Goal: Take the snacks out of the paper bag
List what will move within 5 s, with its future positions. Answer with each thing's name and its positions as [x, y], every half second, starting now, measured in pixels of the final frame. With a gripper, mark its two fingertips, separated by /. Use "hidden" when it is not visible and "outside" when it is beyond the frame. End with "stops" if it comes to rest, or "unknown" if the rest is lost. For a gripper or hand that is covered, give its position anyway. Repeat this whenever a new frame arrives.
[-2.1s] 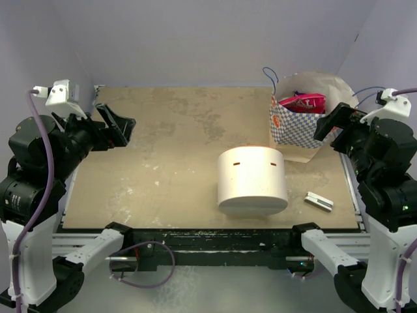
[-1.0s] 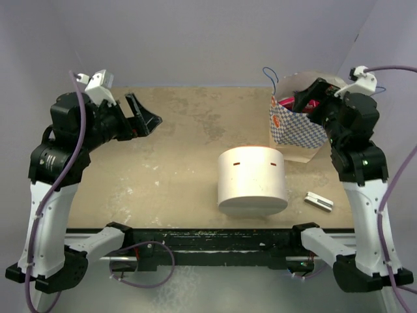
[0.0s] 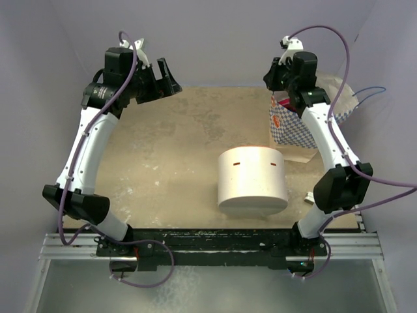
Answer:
checkered paper bag: [308, 116] [293, 116] [272, 115] [268, 115] [268, 115] [268, 115] [268, 115] [268, 115] [266, 114] [255, 111] [238, 108]
red snack bag: [302, 108] [285, 109] [262, 110] [260, 110] [260, 110] [260, 110] [260, 110] [259, 110] [258, 109] [248, 107] [230, 105]
robot's left gripper: [160, 94]/[181, 89] [158, 101]/[178, 95] [153, 120]/[172, 112] [157, 122]/[175, 115] [162, 121]/[179, 114] [161, 117]/[179, 111] [159, 112]/[178, 107] stops
robot's right gripper: [264, 78]/[265, 77] [230, 89]/[230, 89] [204, 87]/[210, 87] [241, 87]/[266, 87] [303, 97]/[328, 109] [316, 92]/[330, 108] [313, 87]/[319, 93] [312, 81]/[315, 84] [313, 77]/[313, 77] [290, 62]/[290, 62] [251, 51]/[251, 51]

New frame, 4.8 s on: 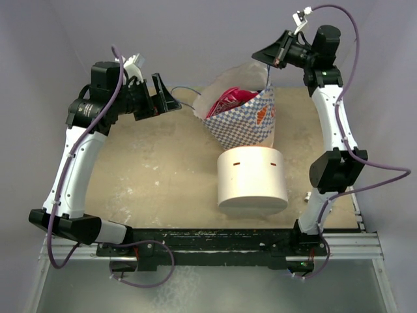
checkered paper bag: [240, 108] [235, 109] [227, 114] [220, 125] [219, 128] [219, 129] [220, 128] [225, 124] [230, 118] stops
red snack bag: [233, 105] [226, 106] [212, 107] [208, 121] [207, 125] [207, 127] [208, 126] [204, 119] [196, 97] [175, 76] [130, 85]
robot's left gripper: [162, 112]/[181, 106] [163, 106]/[182, 100] [171, 110]/[189, 104] [173, 113]/[191, 109] [184, 129]/[202, 134] [185, 129]/[199, 135] [194, 132]/[194, 132] [197, 115]/[197, 115] [195, 85]/[195, 85] [170, 59]/[170, 59] [126, 64]/[126, 64]
robot's right gripper: [253, 55]/[253, 55] [241, 51]/[241, 51] [214, 74]/[214, 74] [222, 88]/[222, 88] [223, 92]/[223, 92] [223, 93]/[223, 93] [226, 95]/[226, 95] [240, 92]/[240, 92] [255, 93]/[255, 93] stops

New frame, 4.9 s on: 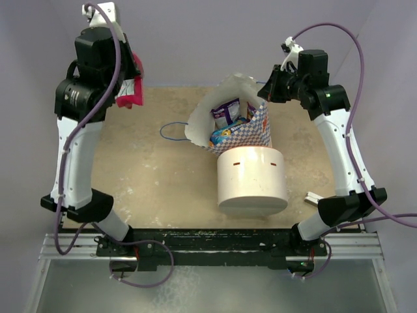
checkered paper bag: [231, 117] [231, 117] [231, 117] [233, 117] [233, 117] [227, 119] [216, 136] [215, 141] [216, 139] [218, 136] [222, 131]
red snack bag: [129, 80] [133, 120] [141, 87] [128, 121] stops
blue snack bag: [228, 132] [228, 132] [228, 132] [229, 132] [230, 132] [229, 134] [213, 141] [207, 142] [208, 141] [209, 139] [211, 137]
robot's left gripper: [130, 58]/[130, 58] [130, 102]/[130, 102] [131, 81]/[131, 81] [116, 140]/[119, 134] [124, 143]/[134, 128] [156, 110]/[170, 100] [153, 124]/[169, 117] [165, 148]/[180, 145] [192, 152]/[205, 154] [159, 146]/[180, 144] [160, 163]/[179, 160]
robot's right gripper: [258, 93]/[258, 93] [258, 93]/[258, 93] [258, 93]/[258, 93] [254, 95]/[254, 95] [256, 101]/[256, 101] [233, 89]/[233, 89] [188, 133]/[188, 133] [205, 122]/[205, 122] [226, 111]/[226, 111] [239, 88]/[239, 88] [246, 76]/[246, 76]

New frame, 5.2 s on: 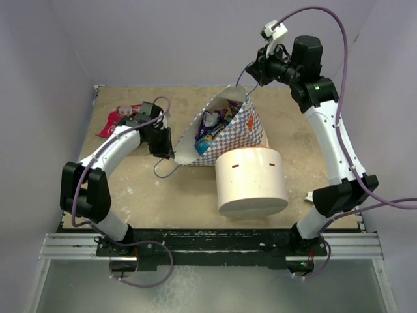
checkered paper bag: [223, 128] [232, 108] [211, 124] [204, 134] [202, 142] [202, 143] [202, 143] [205, 145] [209, 147] stops
blue snack bag: [212, 136] [216, 128] [203, 140] [199, 145] [196, 150] [195, 151] [195, 153] [200, 154] [205, 157] stops
robot's left gripper: [171, 158]/[175, 157] [191, 115]/[191, 115] [181, 146]/[181, 146] [166, 164]/[174, 161] [192, 145]/[193, 146] [196, 157]/[199, 157] [183, 160]/[201, 165] [191, 163]/[209, 169] [199, 167]/[206, 169] [194, 172]/[204, 175] [199, 171]/[199, 171]
robot's right gripper: [246, 68]/[246, 68] [253, 46]/[253, 46] [214, 60]/[214, 60] [202, 91]/[202, 91] [204, 91]/[204, 91] [205, 91]/[205, 91] [205, 92]/[205, 92] [205, 92]/[205, 92] [205, 92]/[205, 92] [205, 92]/[205, 92] [206, 95]/[206, 95]

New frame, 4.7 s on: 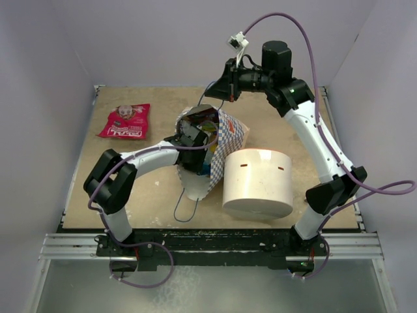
blue snack bag: [205, 158] [205, 155] [199, 163] [194, 173] [194, 173] [194, 173] [194, 173] [195, 175] [200, 171] [199, 152] [182, 122]
robot's left gripper: [200, 172]/[201, 173] [198, 164]/[198, 164] [198, 138]/[198, 138] [198, 142]/[203, 144] [200, 184]/[203, 187] [207, 175]/[209, 176] [207, 182]/[214, 187] [209, 183]/[215, 187] [204, 178]/[204, 178] [201, 148]/[201, 148] [173, 107]/[173, 107]
robot's right gripper: [205, 93]/[205, 93] [211, 92]/[211, 92] [216, 94]/[216, 94] [217, 96]/[217, 96] [217, 96]/[217, 96] [217, 96]/[217, 96] [217, 97]/[217, 97] [217, 98]/[217, 98] [220, 99]/[220, 99] [227, 96]/[227, 96] [230, 97]/[230, 97]

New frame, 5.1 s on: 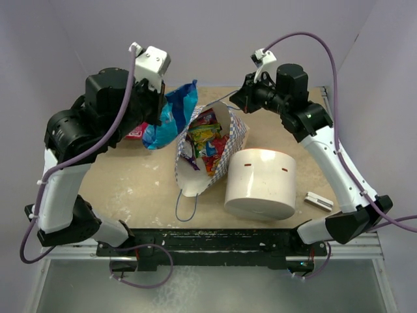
blue snack bag: [171, 116] [155, 100] [140, 106] [135, 115] [131, 124] [129, 128] stops
robot's left gripper: [167, 98]/[167, 98] [153, 83]/[153, 83] [113, 84]/[113, 84] [130, 109]/[130, 109] [144, 129]/[144, 129] [141, 131]/[154, 128] [165, 150]/[174, 149] [202, 162]/[212, 160] [194, 172]/[207, 168] [184, 167]/[202, 162] [183, 155]/[197, 152]
robot's right gripper: [231, 97]/[231, 97] [234, 98]/[234, 98] [237, 100]/[237, 100] [239, 104]/[239, 104] [238, 107]/[238, 107] [235, 108]/[235, 108] [231, 114]/[231, 114] [228, 116]/[228, 116] [229, 116]/[229, 116] [226, 118]/[226, 118] [225, 120]/[225, 120]

